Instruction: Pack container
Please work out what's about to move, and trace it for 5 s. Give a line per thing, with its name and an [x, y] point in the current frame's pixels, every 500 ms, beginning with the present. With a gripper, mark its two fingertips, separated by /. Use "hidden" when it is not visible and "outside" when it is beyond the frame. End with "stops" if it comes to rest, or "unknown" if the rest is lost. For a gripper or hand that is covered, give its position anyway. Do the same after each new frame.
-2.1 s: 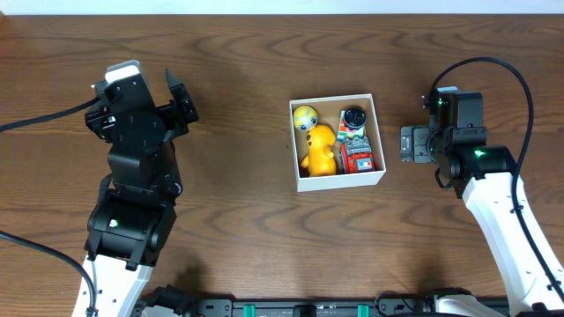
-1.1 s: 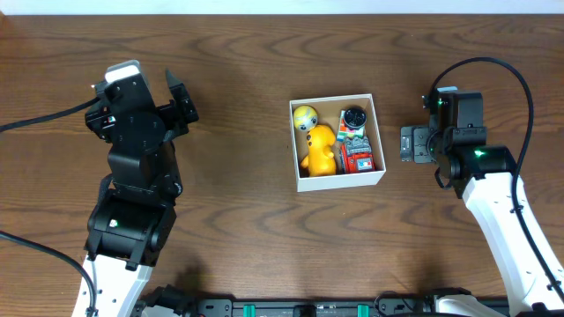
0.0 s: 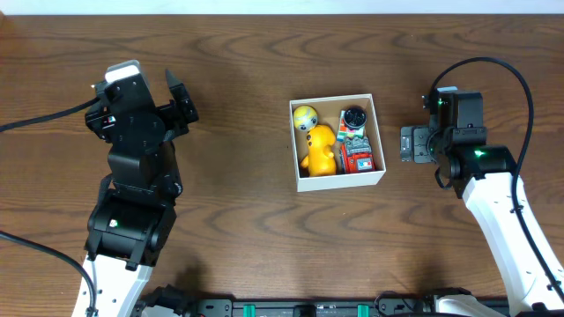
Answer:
robot's right gripper: [408, 136]/[455, 133] [408, 136]/[455, 133] [408, 136]/[455, 133] [408, 136]/[455, 133] [433, 104]/[492, 102] [454, 166]/[518, 165] [424, 172]/[473, 172] [412, 179]/[460, 175] stops

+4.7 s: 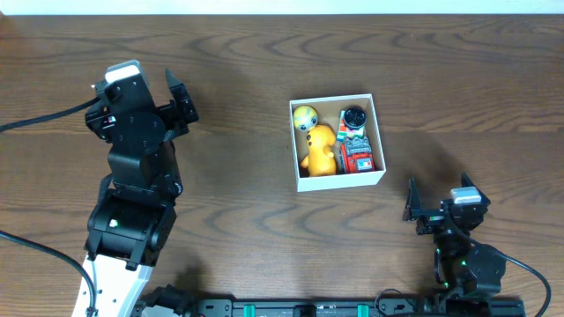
robot's left gripper: [108, 90]/[166, 74] [101, 106]/[161, 91] [52, 203]/[118, 180] [102, 201]/[156, 187] [126, 194]/[174, 182] [134, 196]/[179, 185] stops

